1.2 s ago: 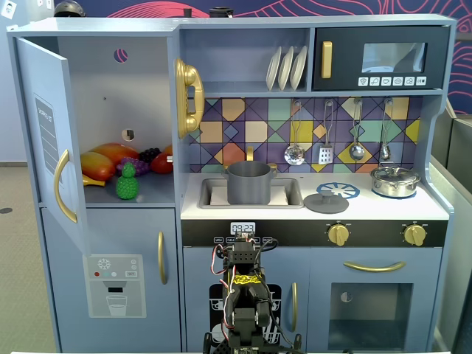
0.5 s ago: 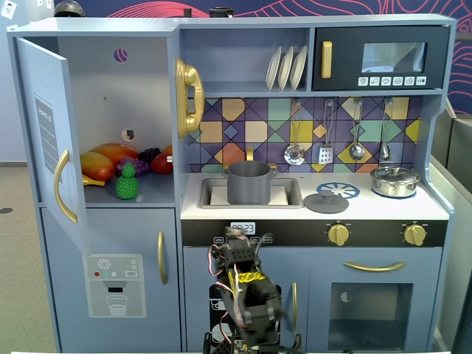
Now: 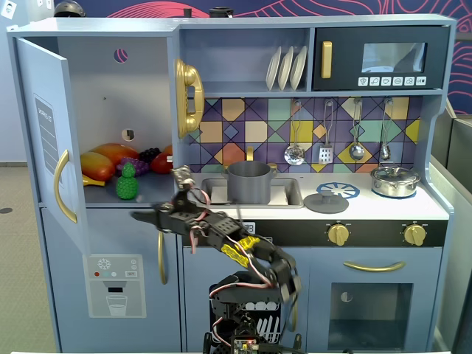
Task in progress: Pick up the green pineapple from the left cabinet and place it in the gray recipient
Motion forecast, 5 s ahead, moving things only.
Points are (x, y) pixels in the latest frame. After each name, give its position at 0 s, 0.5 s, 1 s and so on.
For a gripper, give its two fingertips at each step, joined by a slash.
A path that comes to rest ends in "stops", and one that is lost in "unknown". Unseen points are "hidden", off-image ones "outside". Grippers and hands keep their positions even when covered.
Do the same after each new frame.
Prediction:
green toy pineapple: (128, 183) (128, 183) (128, 183) (127, 183) (125, 182) (124, 182) (148, 164) (178, 142) (196, 129) hidden hidden
black robot gripper: (131, 215)/(153, 206) (114, 198)/(145, 186) (111, 194)/(143, 183) (111, 192)/(140, 182) (112, 189)/(137, 181) (112, 186)/(134, 180) (135, 168)/(157, 162) (165, 145)/(187, 139) (190, 135)/(213, 130) (210, 144)/(234, 141) (229, 154)/(254, 153)

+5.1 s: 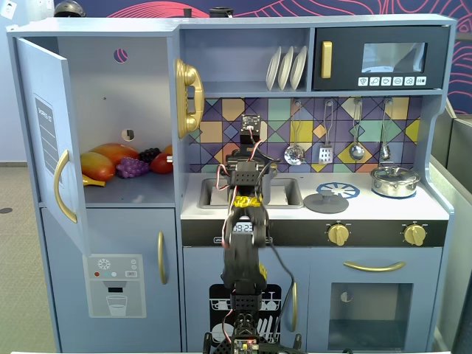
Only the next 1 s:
green toy pineapple: hidden (241, 171) (250, 174)
black robot gripper: (233, 156)/(258, 155) (239, 210)/(253, 209) (242, 235)/(248, 235)

